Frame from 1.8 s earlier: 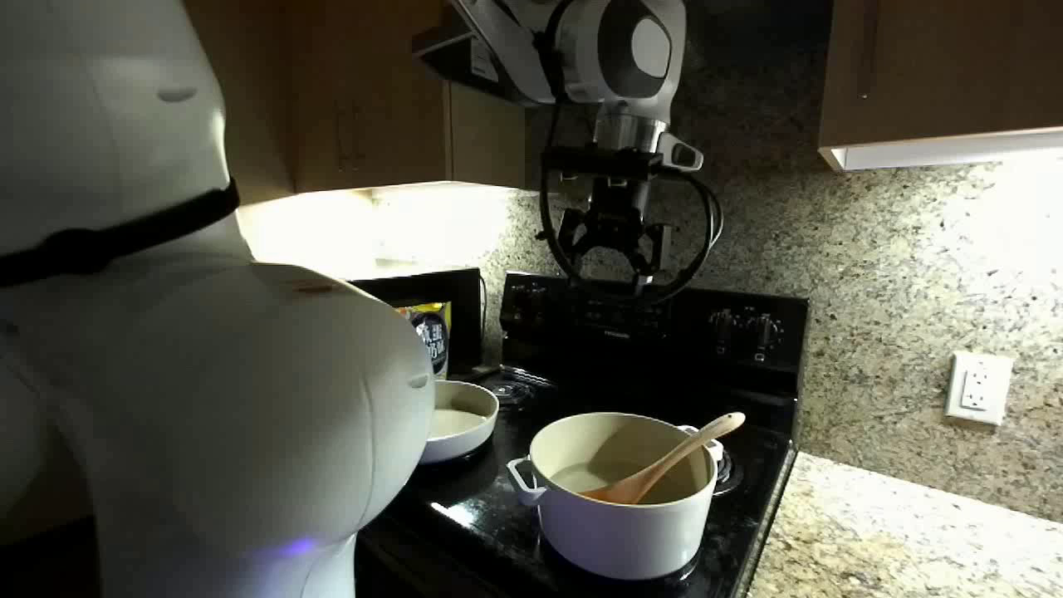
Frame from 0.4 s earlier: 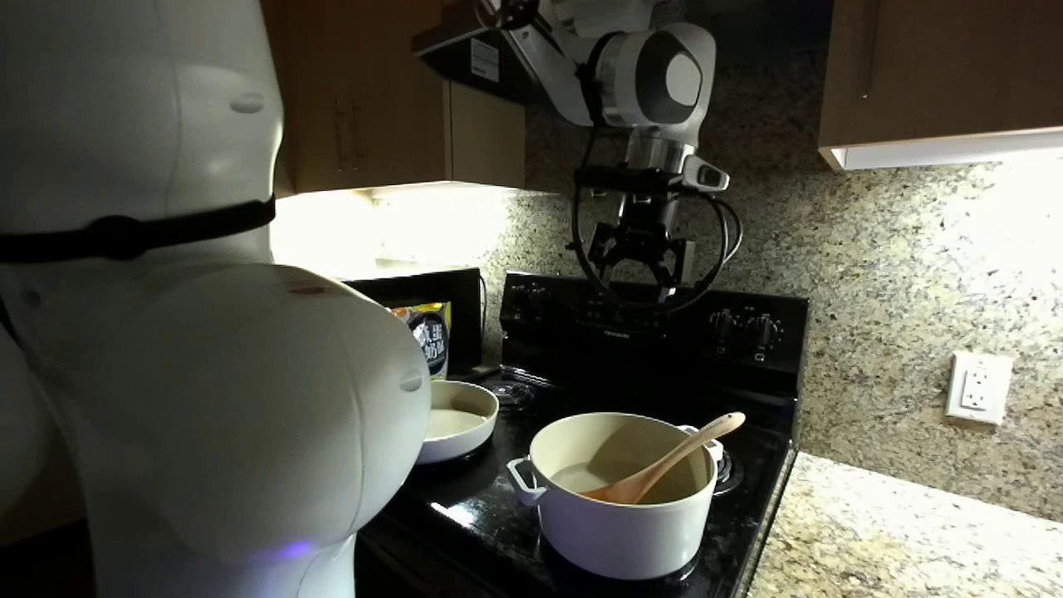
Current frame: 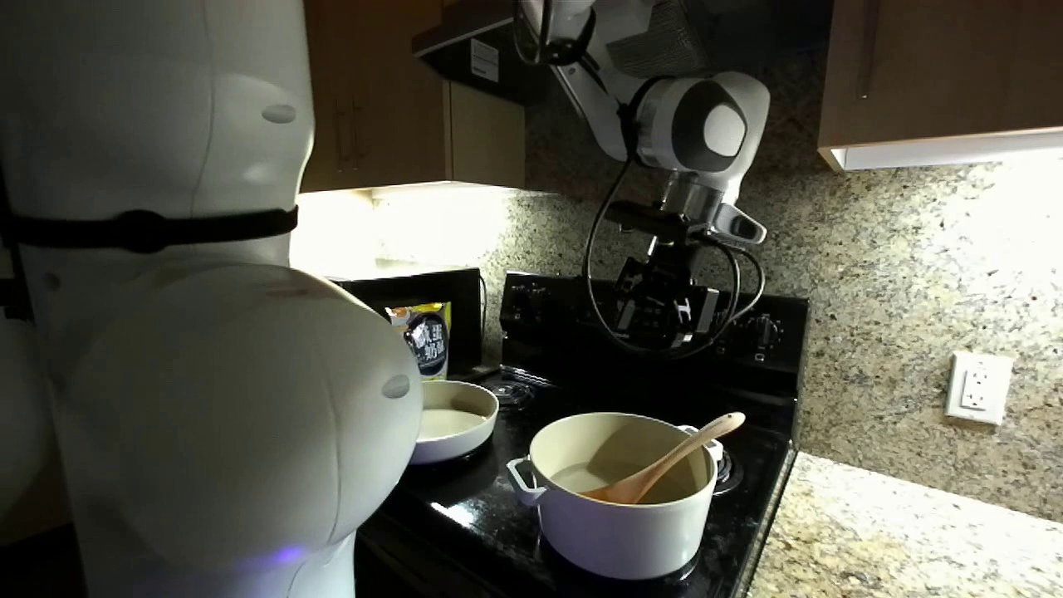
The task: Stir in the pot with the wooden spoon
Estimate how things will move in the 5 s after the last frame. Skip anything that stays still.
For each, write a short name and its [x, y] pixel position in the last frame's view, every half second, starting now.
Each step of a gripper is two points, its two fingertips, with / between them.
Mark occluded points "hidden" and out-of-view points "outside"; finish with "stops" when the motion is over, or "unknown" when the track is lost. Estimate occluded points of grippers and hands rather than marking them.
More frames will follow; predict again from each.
wooden spoon: [649, 472] [649, 472] [649, 472] [649, 472] [649, 472] [648, 469] [643, 463] [641, 454] [659, 446] [676, 444] [638, 440]
gripper: [668, 354]/[624, 329] [703, 391]/[671, 360] [719, 414]/[699, 387] [718, 433]/[701, 407] [727, 450]/[713, 426] [725, 444]/[718, 433] [725, 440]/[721, 433] [723, 422]/[718, 415] [741, 397]/[738, 392] [755, 379]/[754, 375] [708, 375]/[707, 372]

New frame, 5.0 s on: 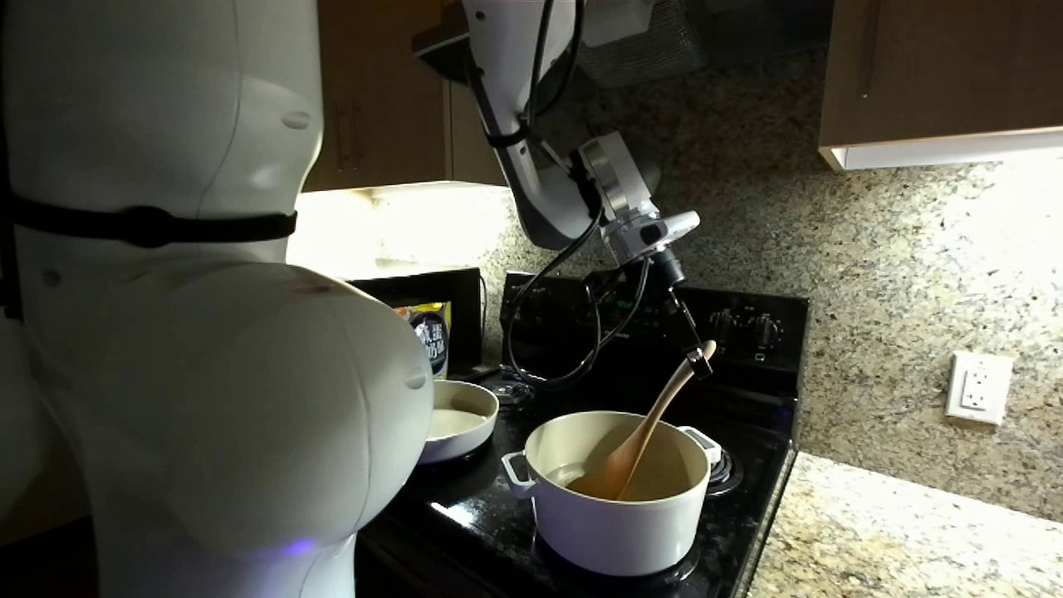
wooden spoon: [638, 440] [633, 437] [646, 442] [660, 446] [640, 447] [666, 456] [660, 453] [653, 449] [645, 447] [638, 445] [632, 444]
gripper: [708, 375]/[707, 372] [706, 375]/[704, 372] [744, 382]/[742, 379] [750, 400]/[749, 396] [725, 396]/[723, 393] [756, 410]/[755, 407] [751, 413]/[749, 410] [732, 401]/[729, 398] [779, 396]/[776, 392] [763, 395]/[760, 392] [706, 387]/[702, 384]

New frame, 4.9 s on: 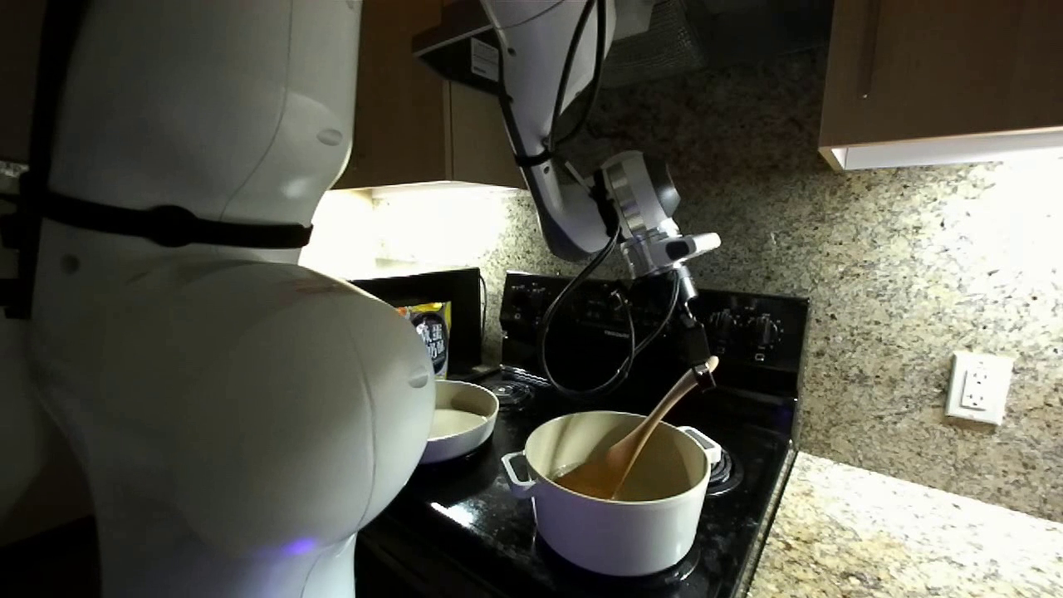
wooden spoon: [631, 444] [640, 447] [648, 450] [630, 447] [648, 445] [656, 450] [639, 453] [650, 454] [665, 455] [658, 453] [642, 449]
gripper: [711, 388]/[707, 386] [722, 386]/[718, 383] [737, 401]/[733, 399] [706, 397]/[701, 396] [726, 390]/[722, 388] [740, 402]/[736, 400] [722, 414]/[719, 411] [720, 405]/[716, 402] [755, 402]/[752, 399] [749, 420]/[746, 417] [718, 407]/[715, 404]

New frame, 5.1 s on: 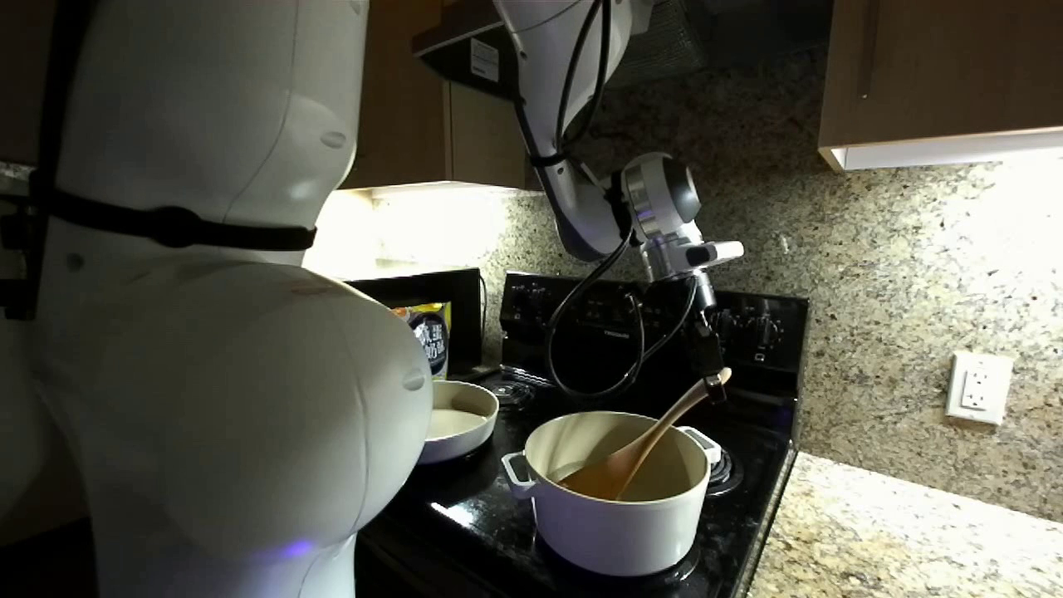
wooden spoon: [638, 448] [671, 452] [666, 450] [660, 447] [653, 445] [654, 448] [656, 451] [642, 448] [648, 447] [649, 452] [640, 451]
gripper: [721, 401]/[717, 398] [757, 399]/[753, 396] [785, 422]/[779, 419] [743, 412]/[736, 409] [728, 385]/[722, 383] [752, 386]/[746, 383] [743, 402]/[738, 399] [715, 400]/[710, 397] [732, 397]/[727, 393] [746, 407]/[741, 404] [724, 413]/[720, 409]

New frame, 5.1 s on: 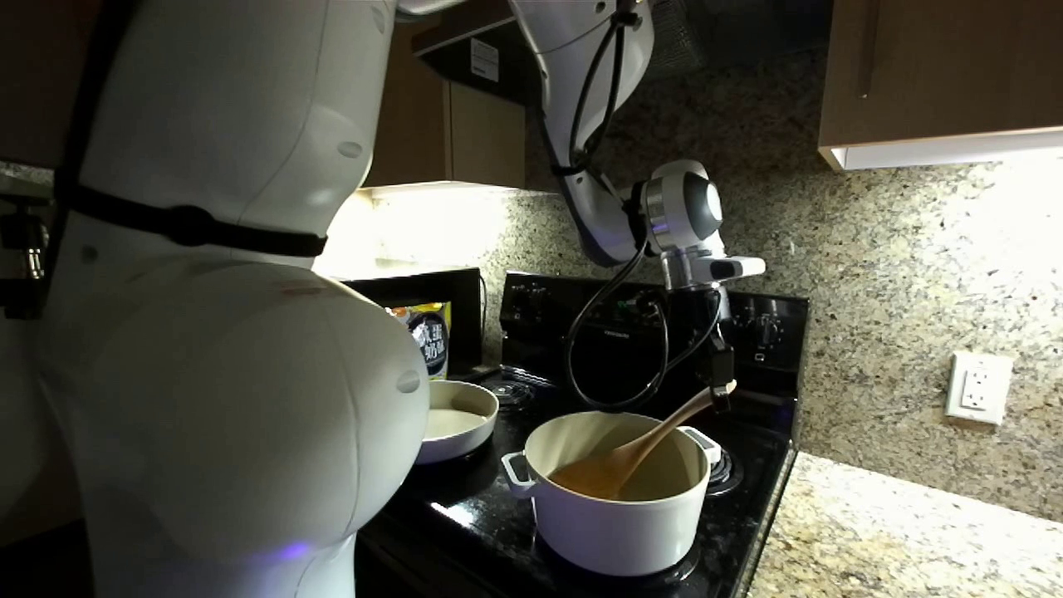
wooden spoon: [636, 450] [669, 452] [665, 452] [658, 452] [646, 445] [674, 445] [654, 447] [636, 442] [663, 440] [663, 445] [648, 443]
gripper: [725, 410]/[720, 407] [761, 405]/[755, 402] [778, 415]/[770, 411] [745, 405]/[738, 401] [727, 393]/[720, 390] [752, 383]/[745, 380] [731, 390]/[724, 388] [709, 379]/[703, 377] [739, 374]/[732, 371] [744, 387]/[736, 385] [717, 379]/[709, 377]

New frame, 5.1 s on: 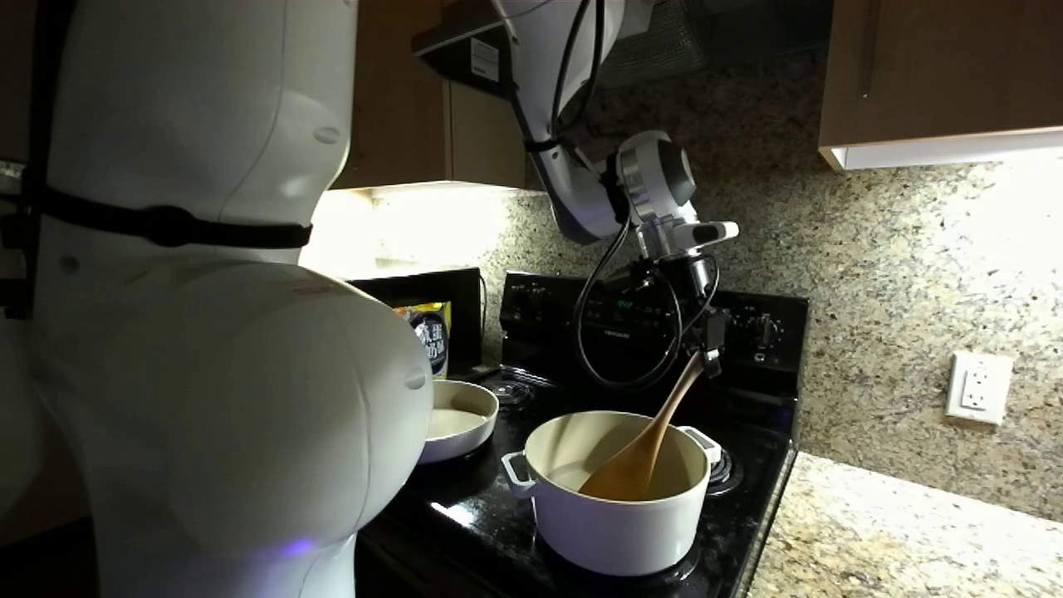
wooden spoon: [643, 442] [663, 439] [655, 445] [639, 442] [657, 440] [666, 443] [640, 442] [653, 439] [666, 444] [639, 445] [656, 444]
gripper: [716, 375]/[708, 373] [736, 367]/[729, 365] [739, 387]/[731, 385] [703, 381]/[696, 379] [743, 366]/[735, 364] [746, 380]/[738, 378] [706, 373]/[699, 372] [731, 365]/[723, 364] [746, 383]/[738, 382] [710, 386]/[703, 385] [725, 376]/[717, 375]

